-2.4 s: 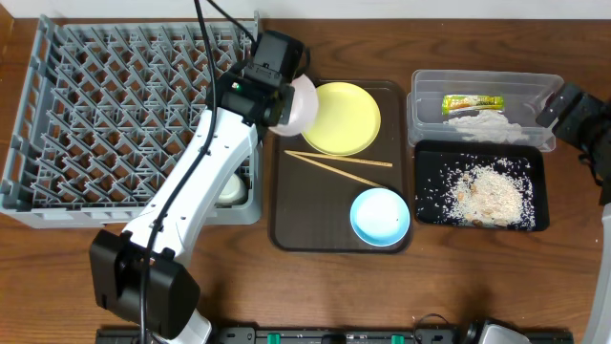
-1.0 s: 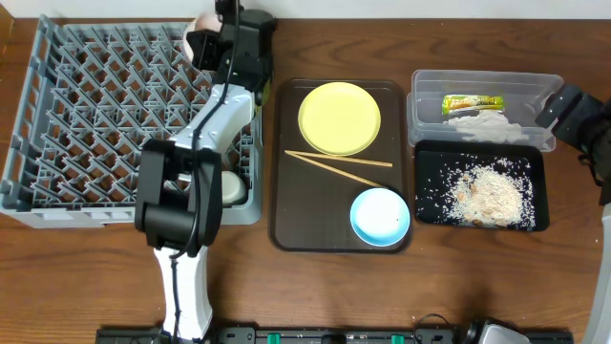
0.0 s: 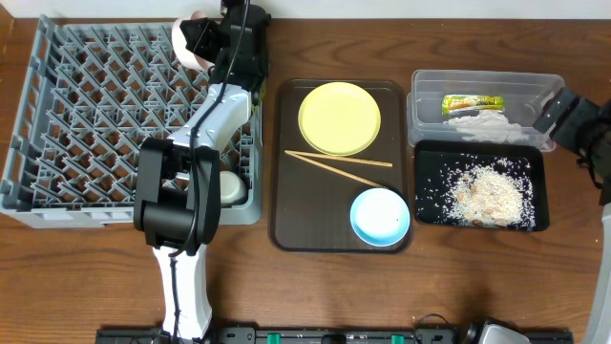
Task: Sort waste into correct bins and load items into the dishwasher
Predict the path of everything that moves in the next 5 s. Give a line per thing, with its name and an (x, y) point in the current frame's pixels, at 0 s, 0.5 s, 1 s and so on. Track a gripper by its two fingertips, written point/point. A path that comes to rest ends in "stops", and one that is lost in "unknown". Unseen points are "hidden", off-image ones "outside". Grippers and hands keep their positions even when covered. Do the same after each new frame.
pink bowl: (194, 42) (207, 42) (209, 43) (208, 43) (213, 45) (220, 53) (225, 65) (226, 68) stops
robot's left gripper: (181, 26)/(182, 27) (198, 27)/(199, 28) (195, 24)/(196, 24) (196, 30)/(197, 31) (199, 34)/(200, 34) (211, 53)/(217, 56) (207, 56)/(235, 59) (224, 44)/(261, 51) (321, 132)/(347, 147) (340, 199)/(367, 205) (342, 210)/(368, 210)

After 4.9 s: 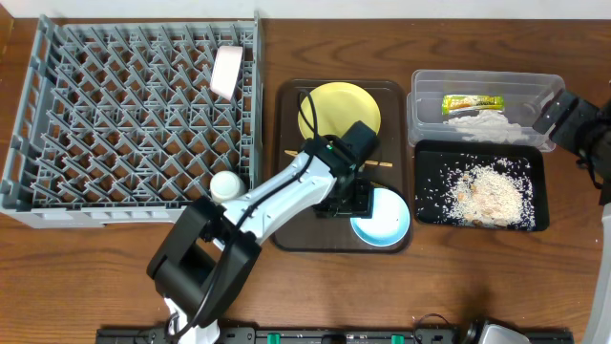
light blue bowl: (380, 217) (375, 207) (370, 197) (349, 179) (266, 125) (209, 102) (195, 105) (197, 112) (199, 118) (206, 115) (216, 122)
robot's left gripper: (344, 210)/(372, 212) (347, 212)/(365, 212) (354, 215)/(356, 215) (331, 180)/(332, 180) (249, 124)/(251, 124) (179, 102)/(181, 102) (178, 102)/(179, 102) (182, 106)/(183, 106) (184, 120)/(185, 120) (189, 122)/(191, 122) (193, 128)/(204, 129)

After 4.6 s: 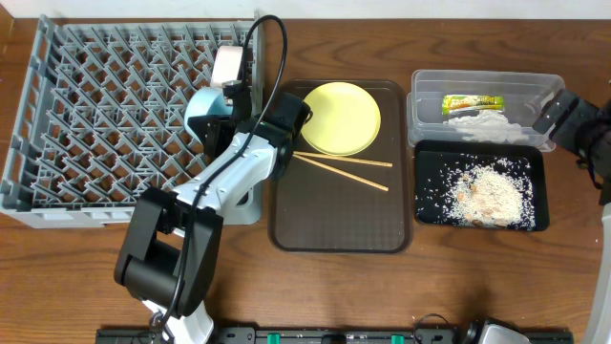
light blue bowl: (208, 115) (218, 124) (222, 140) hidden (222, 140) stops
robot's left gripper: (192, 123)/(193, 123) (194, 129)/(208, 131) (205, 133)/(240, 136) (251, 98)/(296, 97) (291, 108)/(323, 105) (301, 123)/(320, 118) (299, 131)/(314, 125) (306, 126)/(308, 125) (305, 108)/(307, 108) (292, 89)/(305, 87) (297, 112)/(316, 105)

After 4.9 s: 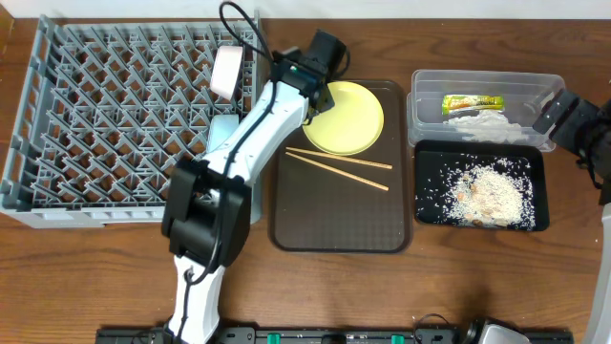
yellow plate: (343, 118) (343, 118) (343, 118) (356, 116) (363, 109) (368, 99) (339, 76) (239, 59) (181, 54) (160, 53) (166, 55)
robot's left gripper: (294, 105)/(313, 98) (301, 127)/(319, 118) (305, 134)/(323, 124) (319, 126)/(328, 120) (325, 125)/(326, 125) (327, 103)/(328, 103) (285, 74)/(286, 74) (186, 53)/(188, 52) (130, 31)/(132, 31) (113, 25)/(115, 25) (132, 21)/(134, 22)

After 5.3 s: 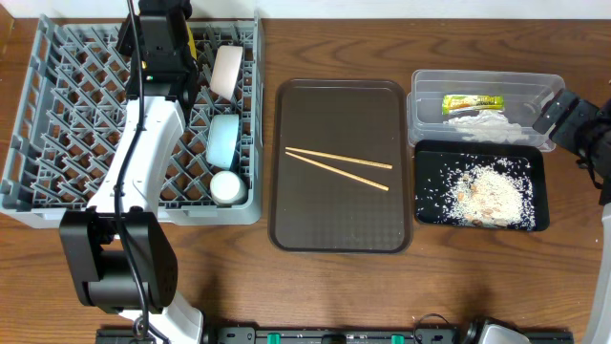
yellow plate: (167, 55) (173, 65) (180, 77) stops
wooden chopstick: (337, 170) (337, 170) (337, 170) (337, 170) (337, 170) (337, 170) (337, 170) (337, 170) (337, 170) (335, 176) (331, 188)
robot's left gripper: (132, 21)/(134, 22) (140, 30)/(142, 31) (147, 45)/(156, 48) (142, 37)/(176, 45) (208, 47)/(251, 53) (317, 136)/(357, 138) (345, 151)/(382, 150) (334, 166)/(358, 152) (330, 173)/(348, 159) (333, 180)/(342, 173) (333, 186)/(334, 185)

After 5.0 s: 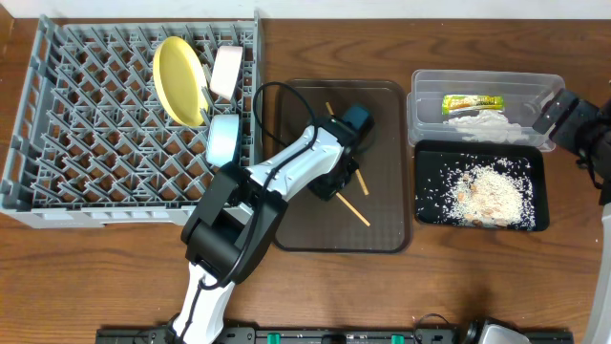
wooden chopstick: (331, 188) (285, 145) hidden hidden (186, 145) (191, 152) stops
robot's left gripper: (333, 186)/(334, 185) (326, 156)/(328, 155) (220, 115)/(222, 115) (175, 128)/(178, 128) (186, 140)/(188, 140) (180, 140)/(198, 144) (204, 115)/(226, 118) (313, 109)/(334, 111) (332, 139)/(350, 137) (344, 157)/(362, 155) (345, 161)/(360, 159)

